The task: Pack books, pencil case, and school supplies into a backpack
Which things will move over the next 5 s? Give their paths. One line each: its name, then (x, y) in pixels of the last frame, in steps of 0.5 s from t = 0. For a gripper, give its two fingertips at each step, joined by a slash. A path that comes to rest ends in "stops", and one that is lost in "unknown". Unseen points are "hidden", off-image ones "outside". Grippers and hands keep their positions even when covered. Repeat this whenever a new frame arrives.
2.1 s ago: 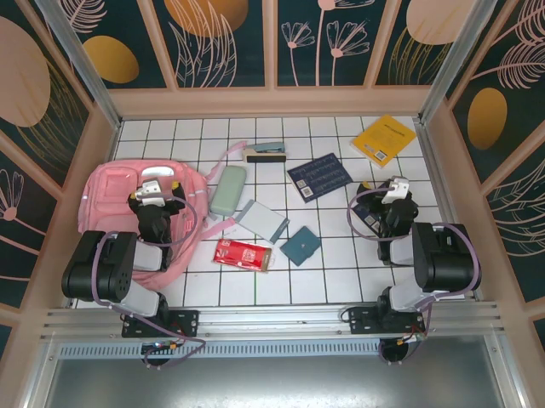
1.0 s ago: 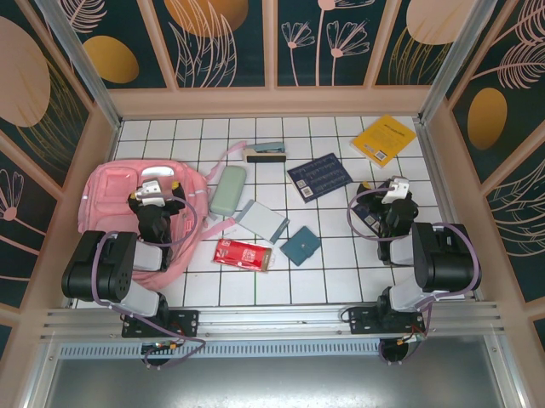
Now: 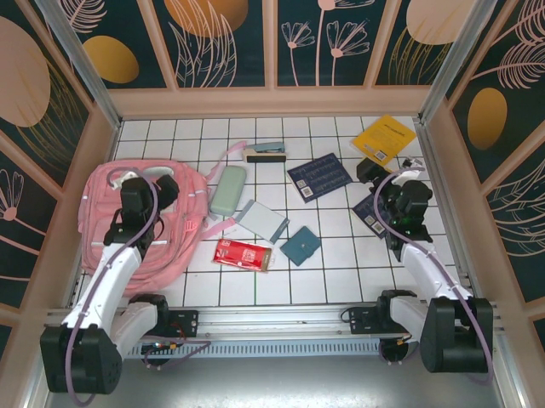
pink backpack: (143, 224) (145, 222) (169, 215) (184, 211) (184, 211) (183, 211) (178, 210) (173, 210) stops
mint green pencil case: (228, 190) (229, 190) (242, 177) (252, 169) stops
white and gray calculator: (262, 221) (262, 221) (273, 219) (279, 218) stops
red stationery pack: (243, 255) (243, 255) (258, 254) (268, 254) stops
robot's left gripper: (131, 203)/(151, 184) (166, 236)/(183, 221) (214, 205)/(229, 192) (241, 169)/(260, 156) (201, 190)/(225, 180) (222, 207)/(236, 205) (233, 214)/(236, 214) (219, 205)/(220, 205) (206, 208)/(207, 208) stops
robot's right gripper: (366, 155)/(387, 164) (344, 163)/(364, 171) (341, 166)/(361, 175) (332, 170)/(353, 177) (319, 171)/(337, 176) (298, 179)/(318, 181) (299, 177)/(319, 178) (291, 184)/(312, 182) (260, 171)/(269, 170) (233, 174)/(242, 175) (226, 172)/(233, 175)

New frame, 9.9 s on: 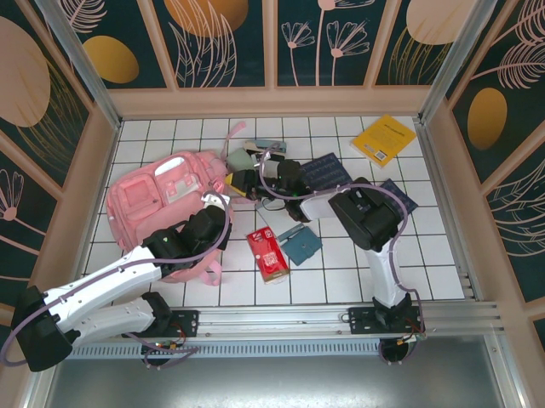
robot's left gripper: (203, 213)/(204, 213) (203, 213)/(204, 213) (200, 212)/(201, 212) (199, 212)/(201, 212) (200, 212)/(201, 212) (200, 212)/(201, 213) (200, 212)/(201, 213) (200, 212)/(201, 213) (203, 213)/(204, 213) (201, 212)/(207, 214) (177, 221)/(198, 214)
robot's right gripper: (225, 177)/(228, 180) (226, 177)/(230, 180) (229, 179)/(233, 178) (230, 179)/(234, 177) (227, 181)/(231, 179) (222, 180)/(226, 177) (221, 182)/(226, 179) (224, 182)/(226, 182) (232, 179)/(232, 178) (236, 183)/(241, 180) (225, 173)/(234, 168)

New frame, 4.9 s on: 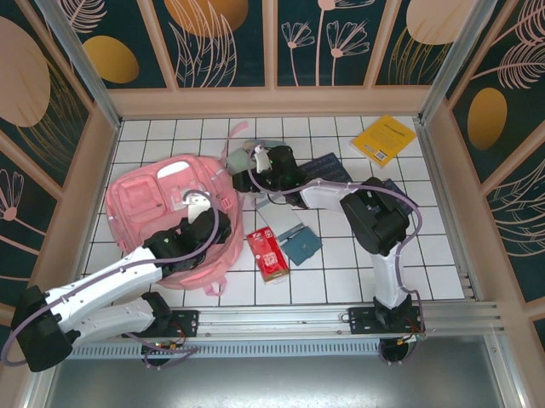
pink backpack: (175, 220) (175, 220) (177, 219) (186, 212) (197, 199) (203, 190) (206, 184) stops
mint green pencil case: (248, 170) (248, 170) (249, 170) (258, 169) (271, 171) (279, 172) (284, 173) stops
navy blue notebook: (319, 178) (319, 178) (319, 178) (321, 178) (326, 177) (330, 177) stops
robot's left gripper: (182, 214)/(204, 210) (177, 256)/(190, 242) (188, 268)/(197, 253) (174, 257)/(181, 243) (157, 239)/(168, 226) (157, 215)/(173, 202) (201, 209)/(218, 207) (214, 208)/(233, 213) (211, 215)/(226, 222) (213, 214)/(214, 214) (210, 203)/(211, 203)
robot's right gripper: (229, 176)/(239, 171) (220, 178)/(232, 173) (222, 179)/(223, 179) (238, 178)/(239, 178) (250, 179)/(251, 179) (246, 179)/(256, 178) (261, 182)/(274, 180) (269, 183)/(283, 181) (269, 188)/(282, 184) (262, 190)/(271, 186) (251, 193)/(258, 189)

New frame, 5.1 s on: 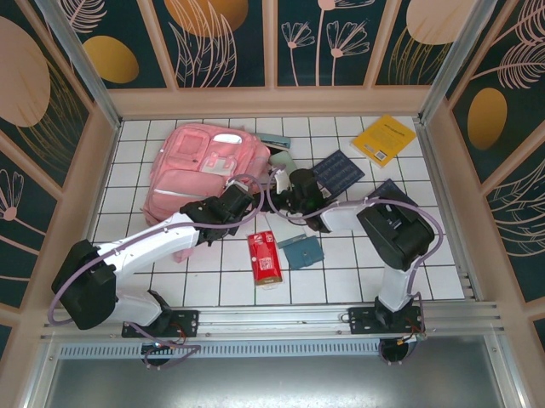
robot's left gripper: (210, 203)/(211, 203) (210, 203)/(211, 203) (210, 203)/(211, 203) (210, 203)/(211, 204) (210, 203)/(211, 204) (211, 204)/(212, 204) (217, 207)/(219, 207) (206, 176)/(219, 175) (233, 169)/(244, 168) (234, 164)/(237, 164) (233, 155)/(236, 154)
robot's right gripper: (250, 192)/(257, 188) (248, 189)/(256, 184) (246, 189)/(253, 185) (246, 187)/(252, 183) (247, 184)/(252, 181) (249, 186)/(249, 186) (250, 195)/(250, 195) (251, 201)/(251, 201) (251, 201)/(251, 201) (245, 207)/(245, 207) (217, 227)/(217, 227)

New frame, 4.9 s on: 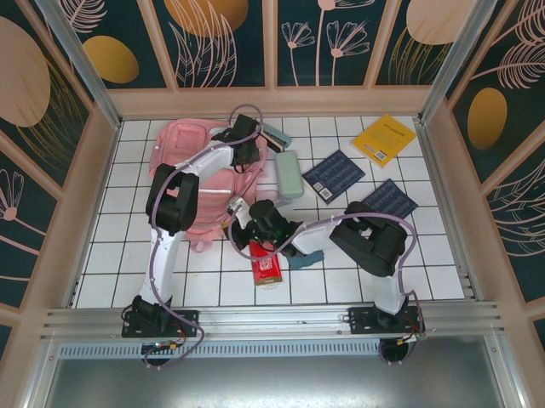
robot's left gripper: (233, 155)/(236, 154) (219, 156)/(231, 152) (192, 184)/(205, 179) (203, 217)/(214, 214) (204, 220)/(214, 217) (206, 216)/(214, 214) (203, 217)/(209, 216) (205, 217)/(206, 217) (205, 214)/(206, 214) (206, 217)/(210, 217) (206, 223)/(217, 221)
robot's right gripper: (220, 225)/(220, 225) (219, 232)/(225, 224) (254, 193)/(263, 187) (264, 186)/(275, 181) (264, 185)/(275, 181) (264, 185)/(275, 181) (264, 185)/(275, 182) (264, 185)/(275, 182) (255, 187)/(265, 186) (239, 197)/(249, 198) (257, 190)/(269, 190)

